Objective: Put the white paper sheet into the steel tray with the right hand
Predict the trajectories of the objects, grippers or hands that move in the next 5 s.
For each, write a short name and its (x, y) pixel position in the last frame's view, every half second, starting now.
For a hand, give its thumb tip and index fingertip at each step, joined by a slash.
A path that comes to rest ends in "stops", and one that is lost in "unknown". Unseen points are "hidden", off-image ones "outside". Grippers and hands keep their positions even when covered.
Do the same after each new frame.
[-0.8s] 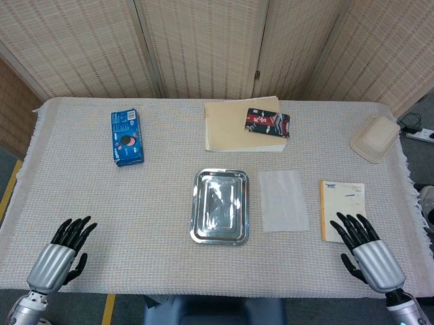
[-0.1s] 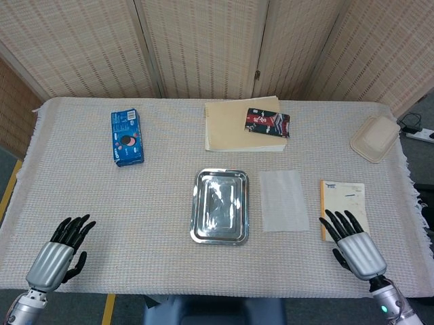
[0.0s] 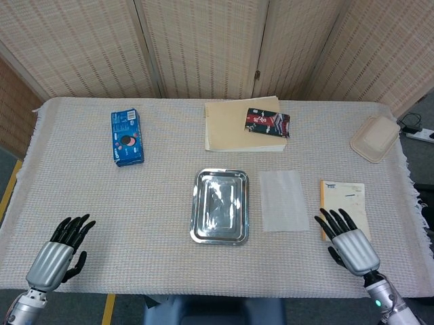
white paper sheet: (283, 201) (283, 201) (283, 201) (283, 197) (288, 207) (279, 194) (242, 190) (230, 198) (227, 201) (227, 202) (224, 205)
left robot hand: (85, 253)/(95, 221) (83, 252)/(94, 222) (79, 250)/(91, 220) (76, 249)/(88, 219) stops
right robot hand: (330, 248)/(315, 217) (312, 242)/(300, 217) (299, 234)/(287, 215) (295, 231)/(284, 213) (298, 234)/(294, 224) (293, 220)/(290, 207) (258, 221)/(255, 208) (239, 226)/(238, 212) (230, 229)/(226, 201) (229, 233)/(221, 194) (226, 236)/(214, 198)

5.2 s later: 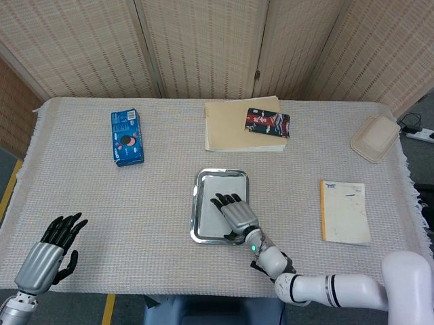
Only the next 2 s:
right robot hand: (224, 236)/(211, 200) (223, 237)/(207, 201) (228, 234)/(214, 196) (256, 223)/(243, 181) (344, 249)/(342, 208)

